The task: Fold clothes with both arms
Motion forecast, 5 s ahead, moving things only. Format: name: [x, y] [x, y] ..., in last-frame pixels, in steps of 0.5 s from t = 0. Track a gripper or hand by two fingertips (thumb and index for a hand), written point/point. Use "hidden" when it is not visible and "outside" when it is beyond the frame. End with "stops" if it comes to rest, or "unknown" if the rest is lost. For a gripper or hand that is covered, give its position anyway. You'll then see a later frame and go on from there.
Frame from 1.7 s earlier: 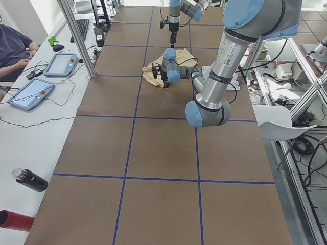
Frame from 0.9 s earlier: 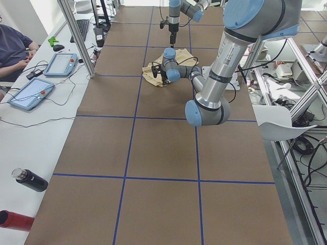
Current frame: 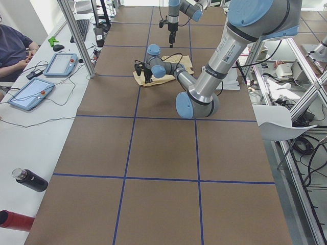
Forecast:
pale yellow shirt: [163, 70] [157, 72] [153, 74] stops
robot's left gripper: [147, 83]/[147, 83] [134, 80]/[134, 80] [126, 78]/[125, 77] [126, 81]/[124, 71] [133, 83]/[132, 71] stops
robot's right gripper: [171, 48]/[173, 43] [169, 47]/[171, 42] [168, 47]/[170, 42] [168, 51]/[169, 45] [173, 60]/[171, 54] [175, 67]/[172, 61] [177, 69]/[175, 66] [175, 67]/[175, 66] [175, 64]/[175, 64] [179, 61]/[179, 61] [176, 61]/[174, 56]

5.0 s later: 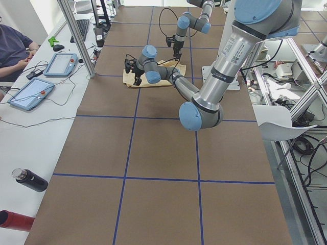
hand on the right: [28, 54]/[28, 57] [28, 54]/[27, 58] [28, 55]/[27, 58] [28, 55]/[27, 59] [28, 55]/[27, 59] [27, 54]/[26, 58] [23, 50]/[19, 55] [19, 46]/[13, 52] [23, 48]/[19, 53] [26, 49]/[24, 54] [23, 48]/[19, 53]
robot's right gripper: [176, 61]/[175, 57] [170, 62]/[168, 55] [169, 65]/[166, 58] [168, 64]/[165, 57] [165, 61]/[163, 53] [161, 56]/[158, 49] [151, 59]/[149, 52] [143, 66]/[141, 59] [144, 69]/[142, 61] [144, 68]/[141, 61] [140, 62]/[137, 55]

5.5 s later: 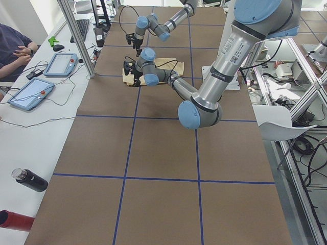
hand on the right: [19, 46]/[13, 53] [19, 46]/[14, 53] [20, 47]/[15, 53] [21, 47]/[15, 53] [21, 47]/[16, 53] [22, 47]/[18, 52] [23, 47]/[19, 52] [24, 47]/[21, 52] [25, 48]/[23, 52] stops
robot's left gripper: [134, 86]/[132, 75] [135, 79]/[133, 68] [146, 75]/[144, 63] [164, 76]/[160, 65] [167, 72]/[163, 61] [166, 71]/[161, 59] [164, 70]/[160, 58] stops
robot's right gripper: [137, 56]/[134, 49] [138, 53]/[136, 47] [147, 50]/[146, 45] [153, 50]/[154, 46] [155, 57]/[156, 52] [154, 59]/[155, 55] [152, 61]/[152, 59] [153, 61]/[153, 59] stops

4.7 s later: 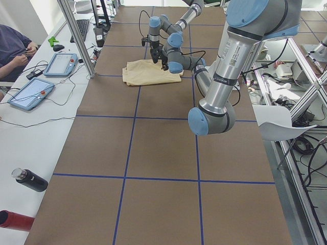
robot's left gripper: [162, 69]/[158, 57] [162, 68]/[158, 57] [162, 68]/[158, 57] [162, 69]/[158, 57] [162, 69]/[158, 57] [162, 69]/[158, 58] [164, 70]/[160, 58] [174, 75]/[169, 65] [175, 83]/[170, 73] [176, 83]/[171, 74] [179, 82]/[174, 73]
robot's right gripper: [155, 62]/[155, 60] [155, 62]/[155, 60] [155, 61]/[155, 61] [154, 60]/[154, 60] [155, 58]/[155, 58] [155, 59]/[155, 56] [155, 56]/[155, 51] [158, 52]/[158, 48] stops

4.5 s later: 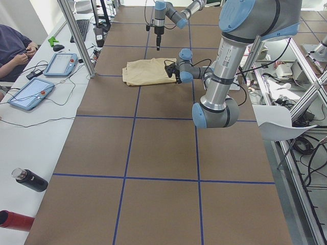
robot's left gripper: [176, 83]/[171, 73] [179, 82]/[174, 73] [180, 82]/[176, 73] [180, 82]/[176, 74] [180, 82]/[176, 74] [179, 80]/[177, 75] [178, 78]/[178, 76] [178, 74]/[178, 74] stops
robot's right gripper: [158, 51]/[159, 47] [158, 51]/[159, 47] [158, 50]/[159, 47] [158, 50]/[159, 47] [158, 50]/[159, 47] [158, 50]/[159, 47] [158, 51]/[159, 47] [160, 52]/[162, 48] [166, 58]/[170, 54] [171, 62]/[176, 56] [176, 65]/[180, 59]

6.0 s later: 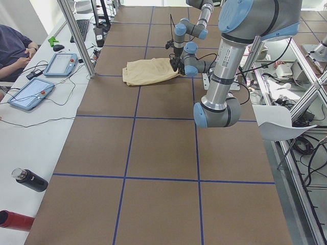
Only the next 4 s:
pale yellow shirt: [152, 71] [152, 71] [152, 71] [153, 71] [154, 71] [159, 71] [166, 72] [162, 73] [158, 75]
robot's left gripper: [179, 73]/[179, 73] [179, 73]/[179, 73] [179, 73]/[179, 73] [179, 73]/[179, 73] [180, 71]/[180, 71] [190, 69]/[190, 69] [196, 65]/[196, 65] [182, 64]/[182, 64] [160, 68]/[160, 67]
robot's right gripper: [175, 67]/[179, 61] [176, 66]/[179, 62] [175, 65]/[177, 62] [176, 63]/[176, 63] [177, 62]/[177, 62] [187, 62]/[187, 61] [188, 60]/[188, 60] [171, 53]/[171, 53] [154, 56]/[154, 56]

